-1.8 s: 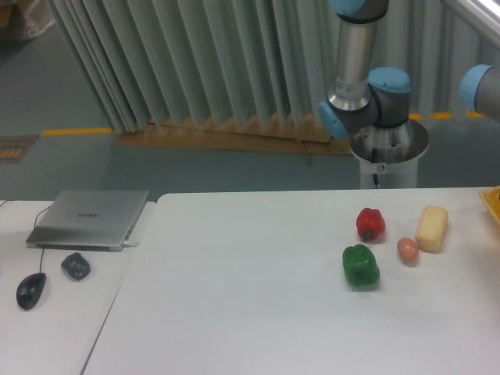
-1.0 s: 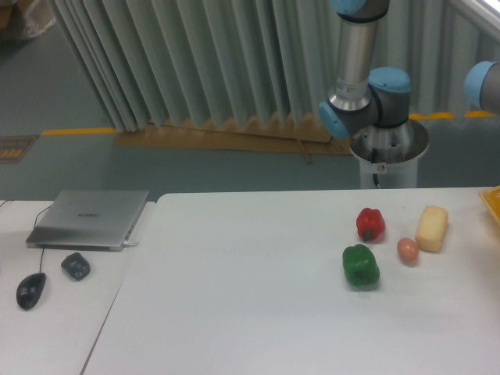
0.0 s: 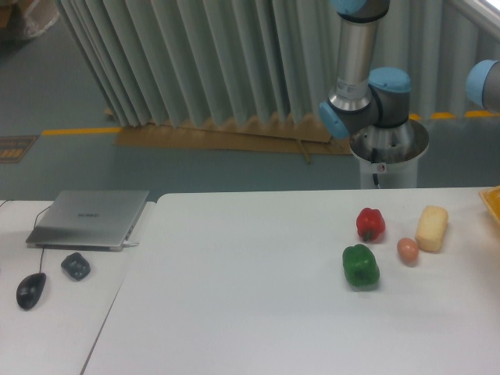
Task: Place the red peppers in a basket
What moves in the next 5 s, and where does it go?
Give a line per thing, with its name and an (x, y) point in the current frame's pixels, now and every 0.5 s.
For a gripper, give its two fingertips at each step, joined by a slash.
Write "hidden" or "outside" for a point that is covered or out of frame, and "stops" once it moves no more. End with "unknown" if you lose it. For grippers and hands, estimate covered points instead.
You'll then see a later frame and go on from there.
gripper: outside outside outside outside outside/(489, 235) (477, 261)/(432, 247) (431, 225)/(396, 213) (409, 197)/(379, 182) (373, 203)/(346, 192) (382, 202)/(355, 193) (383, 213)/(356, 204)

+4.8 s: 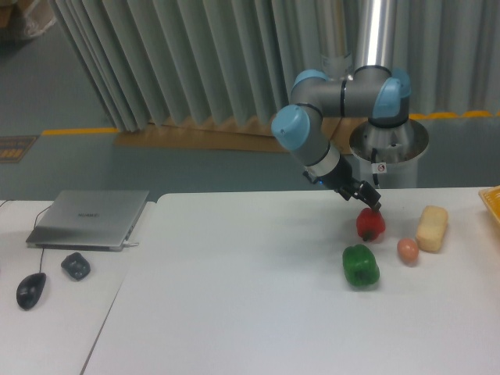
red bell pepper: (370, 224) (370, 224) (370, 224) (370, 224) (370, 223) (370, 222) (370, 218) (394, 207) (422, 198) hidden hidden
gripper: (385, 211)/(357, 201) (384, 219)/(356, 209) (384, 223)/(355, 215) (384, 227)/(356, 218) (386, 228)/(359, 220) (384, 228)/(364, 222) (381, 226)/(361, 221) (402, 211)/(380, 204) (495, 192)/(468, 183) outside outside

